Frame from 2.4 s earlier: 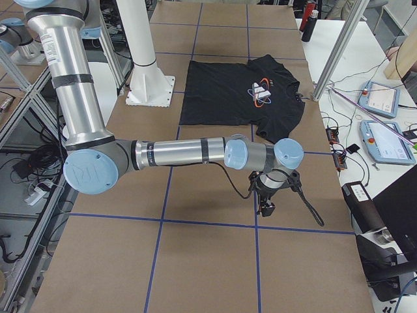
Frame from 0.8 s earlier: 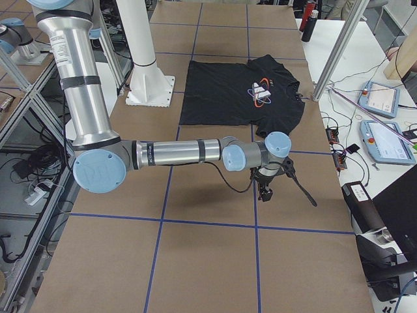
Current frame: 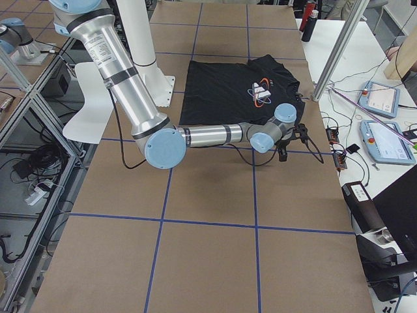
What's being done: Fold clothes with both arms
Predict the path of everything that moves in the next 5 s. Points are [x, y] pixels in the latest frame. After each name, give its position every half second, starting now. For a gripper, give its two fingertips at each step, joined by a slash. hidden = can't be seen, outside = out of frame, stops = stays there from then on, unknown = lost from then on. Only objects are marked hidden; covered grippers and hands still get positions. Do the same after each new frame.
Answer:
robot's left gripper: outside outside outside outside outside outside outside outside outside outside [257, 1]/[253, 6]
robot's right gripper: [277, 144]/[280, 160] [279, 141]/[280, 155] [278, 142]/[280, 154] [281, 140]/[283, 151] [281, 140]/[282, 150] [281, 145]/[282, 145] [282, 125]/[282, 125] [276, 107]/[276, 107] [274, 98]/[274, 98] [274, 97]/[274, 97] [271, 90]/[270, 99]

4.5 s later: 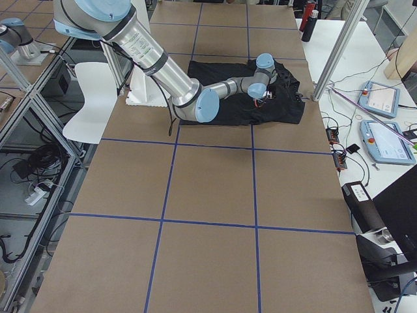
robot's left gripper: outside outside/[252, 4] [266, 18]/[262, 22] [271, 37]/[269, 41] [269, 45]/[267, 48] [268, 47]/[268, 51] [269, 52]/[268, 55] [268, 54]/[267, 56] [268, 54]/[267, 56] [267, 55]/[267, 56] [269, 52]/[269, 52]
robot's right gripper: [274, 97]/[274, 97] [272, 91]/[271, 99] [256, 85]/[255, 100] [245, 88]/[243, 104] [242, 89]/[241, 105] stops

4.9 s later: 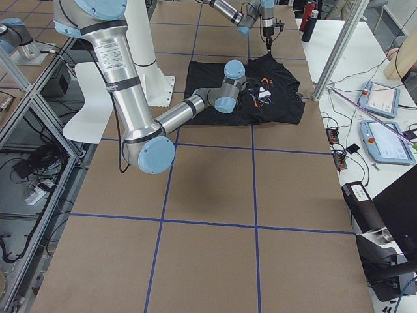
robot's left gripper: [269, 54]/[269, 54] [270, 52]/[270, 52] [273, 61]/[273, 61] [274, 66]/[274, 66] [272, 68]/[273, 68] [265, 60]/[267, 61] [254, 50]/[255, 50] stops
robot's right gripper: [242, 92]/[240, 107] [242, 91]/[240, 107] [242, 94]/[240, 110] [243, 97]/[241, 112] [243, 98]/[241, 114] [245, 95]/[241, 110] [229, 89]/[220, 101] [202, 92]/[191, 103] [187, 110]/[177, 118] [185, 117]/[176, 123] [184, 118]/[176, 124]

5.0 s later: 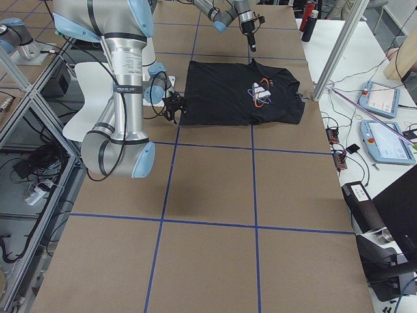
robot's left gripper: [252, 52]/[254, 52] [252, 52]/[253, 53] [252, 52]/[253, 54] [252, 53]/[254, 54] [248, 54]/[249, 54] [223, 54]/[224, 54] [203, 56]/[206, 57] [191, 56]/[194, 60] [186, 58]/[188, 62] [184, 61]/[186, 64] [184, 62]/[186, 65]
robot's right gripper: [184, 118]/[176, 124] [184, 118]/[176, 125] [184, 120]/[177, 125] [182, 123]/[180, 124] [182, 124]/[182, 124] [175, 123]/[175, 124] stops

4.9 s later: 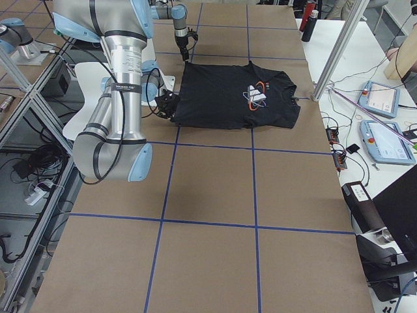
black printed t-shirt: [235, 97] [235, 97] [235, 97] [233, 96] [231, 94] [236, 94] [247, 95] [253, 95] [256, 94] stops
robot's left gripper: [184, 62]/[186, 65] [184, 63]/[186, 65] [185, 63]/[186, 65] [185, 63]/[185, 63] [181, 56]/[181, 56] [186, 46]/[186, 46] [219, 41]/[219, 41] [241, 39]/[241, 39] [249, 42]/[250, 42] [261, 48]/[261, 48] [265, 50]/[266, 50]
robot's right gripper: [172, 122]/[172, 122] [173, 122]/[172, 122] [173, 122]/[172, 122] [173, 121]/[173, 122] [171, 117]/[171, 117] [180, 104]/[180, 104] [216, 102]/[216, 102] [245, 110]/[245, 110] [259, 111]/[259, 111] [271, 115]/[271, 115] [277, 118]/[277, 118]

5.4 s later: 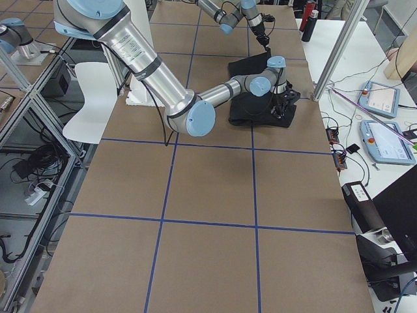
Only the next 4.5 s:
robot's left gripper: [266, 50]/[266, 51] [268, 51]/[268, 51] [268, 51]/[268, 51] [267, 47]/[274, 48] stops
robot's right gripper: [280, 121]/[280, 121] [283, 118]/[283, 118] [284, 121]/[284, 121] [281, 117]/[276, 122] [255, 111]/[249, 119] [240, 111]/[233, 118] [236, 114]/[231, 120] [233, 119]/[231, 121] [231, 119]/[231, 119] [219, 117]/[218, 117]

